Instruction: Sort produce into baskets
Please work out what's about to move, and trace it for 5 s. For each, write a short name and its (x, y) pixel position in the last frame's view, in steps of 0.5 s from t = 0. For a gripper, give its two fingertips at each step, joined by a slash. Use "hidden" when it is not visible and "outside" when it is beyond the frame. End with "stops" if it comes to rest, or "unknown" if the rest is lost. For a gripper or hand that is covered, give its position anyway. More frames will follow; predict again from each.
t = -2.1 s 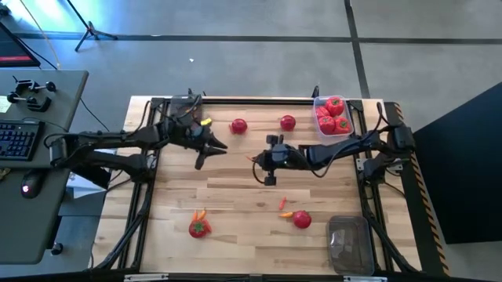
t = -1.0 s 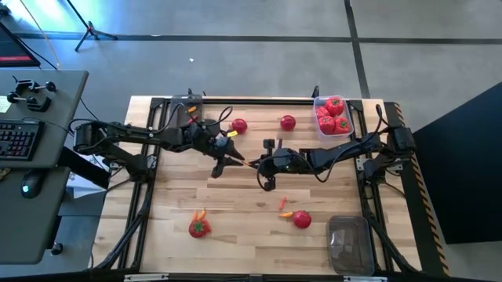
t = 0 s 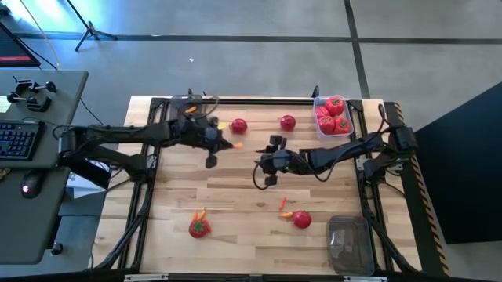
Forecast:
orange chili pepper: (237, 146) hidden hidden hidden hidden hidden hidden hidden (184, 112) stops
robot's left gripper: (232, 146)/(232, 146) (191, 115)/(191, 115) (184, 112)/(184, 112) (185, 111)/(185, 111) (184, 108)/(187, 111) (200, 103)/(200, 103) (220, 119)/(220, 119) (224, 130)/(224, 130) (225, 132)/(225, 132) (225, 133)/(225, 133) (228, 142)/(228, 142)
robot's right gripper: (255, 160)/(256, 151) (274, 145)/(274, 145) (278, 143)/(278, 143) (278, 143)/(278, 143) (282, 145)/(282, 145) (320, 153)/(320, 153) (326, 143)/(326, 143) (328, 142)/(328, 142) (325, 135)/(325, 135) (313, 146)/(313, 146) (286, 189)/(286, 187)

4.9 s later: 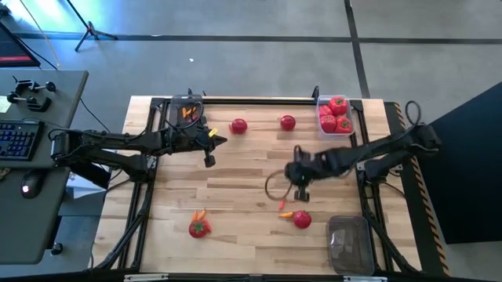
red chili pepper: (282, 204) hidden hidden hidden hidden hidden hidden hidden (240, 166) stops
red tomato: (302, 219) (302, 220) (301, 219) (300, 217) (297, 224) (295, 230) (297, 228) (300, 225) (304, 222) stops
robot's left gripper: (227, 140)/(227, 140) (228, 145)/(228, 145) (228, 145)/(228, 145) (228, 145)/(228, 145) (228, 145)/(228, 145) (228, 145)/(228, 145) (228, 148)/(228, 148) (229, 154)/(229, 154) (231, 159)/(231, 167) (235, 162)/(235, 171) (236, 165)/(236, 167)
robot's right gripper: (289, 181)/(289, 180) (286, 206)/(284, 199) (281, 205)/(279, 198) (279, 203)/(277, 196) (278, 205)/(276, 198) (274, 198)/(272, 191) (274, 196)/(272, 191) (266, 190)/(266, 190) (244, 167)/(244, 167) stops

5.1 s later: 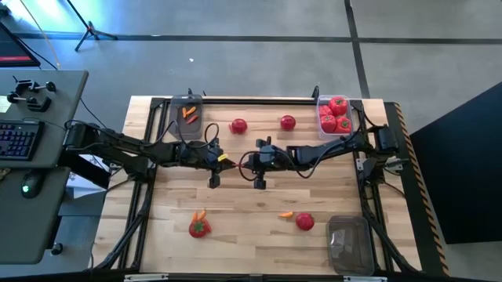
red chili pepper: (238, 165) (232, 158) (216, 142) (196, 127) hidden hidden hidden hidden hidden (191, 131) (191, 131)
robot's left gripper: (236, 166)/(236, 166) (235, 163)/(235, 163) (212, 142)/(212, 142) (189, 123)/(189, 123) (188, 121)/(188, 121) (188, 120)/(192, 123) (201, 120)/(202, 121) (218, 135)/(218, 135) (226, 149)/(226, 149) stops
robot's right gripper: (243, 165)/(243, 165) (243, 165)/(244, 159) (243, 166)/(244, 158) (243, 166)/(244, 158) (243, 166)/(244, 158) (246, 167)/(247, 159) (265, 182)/(265, 175) (285, 209)/(285, 199) (288, 215)/(287, 203) (290, 216)/(289, 209) (285, 207)/(285, 207)

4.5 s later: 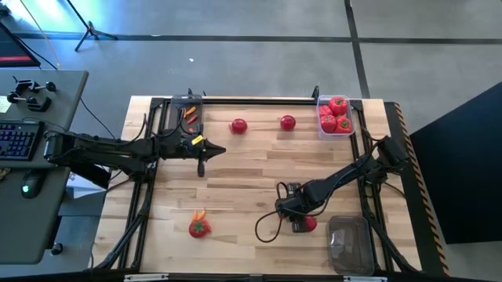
orange chili pepper: hidden hidden (235, 164) (233, 162) (230, 160) (230, 160) (225, 157) (194, 118) hidden hidden hidden
robot's left gripper: (226, 150)/(226, 150) (226, 149)/(226, 149) (227, 147)/(227, 148) (227, 154)/(226, 162) (227, 156)/(226, 165) (231, 163)/(231, 166) (229, 157)/(229, 157) (201, 119)/(201, 119) (187, 112)/(187, 112) (187, 115)/(188, 115) (193, 112)/(196, 115)
robot's right gripper: (290, 216)/(289, 209) (285, 207)/(285, 207) (243, 174)/(243, 174) (233, 161)/(233, 161) (231, 159)/(231, 159) (231, 162)/(231, 162) (232, 164)/(233, 157) (235, 166)/(236, 157) stops

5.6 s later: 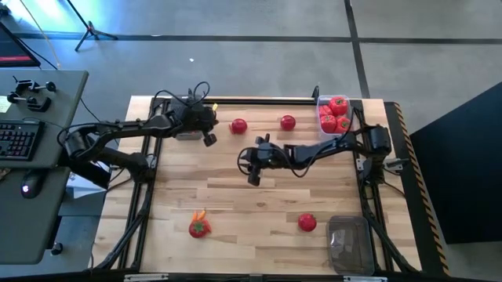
robot's left gripper: (218, 121)/(218, 122) (225, 129)/(225, 129) (228, 125)/(228, 130) (229, 123)/(228, 129) (229, 123)/(228, 129) (229, 128)/(228, 130) (227, 132)/(227, 132) (223, 133)/(225, 138) (225, 133)/(228, 139) (228, 130)/(233, 135) (227, 128)/(231, 133)

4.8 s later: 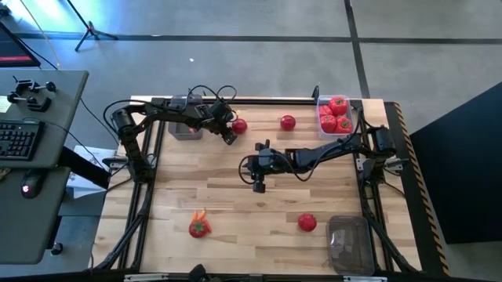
robot's left gripper: (227, 129)/(232, 134) (226, 130)/(228, 132) (220, 122)/(221, 122) (198, 105)/(198, 106) (189, 120)/(190, 120) (189, 119)/(193, 122) (201, 121)/(204, 125) (215, 150)/(215, 151) (206, 183)/(206, 184) (202, 198)/(203, 204) (201, 205)/(204, 210)
robot's right gripper: (242, 173)/(242, 167) (242, 172)/(242, 167) (242, 172)/(242, 167) (242, 173)/(242, 167) (242, 172)/(242, 167) (242, 172)/(242, 167) (242, 174)/(242, 170) (248, 175)/(248, 175) (256, 184)/(256, 184) stops

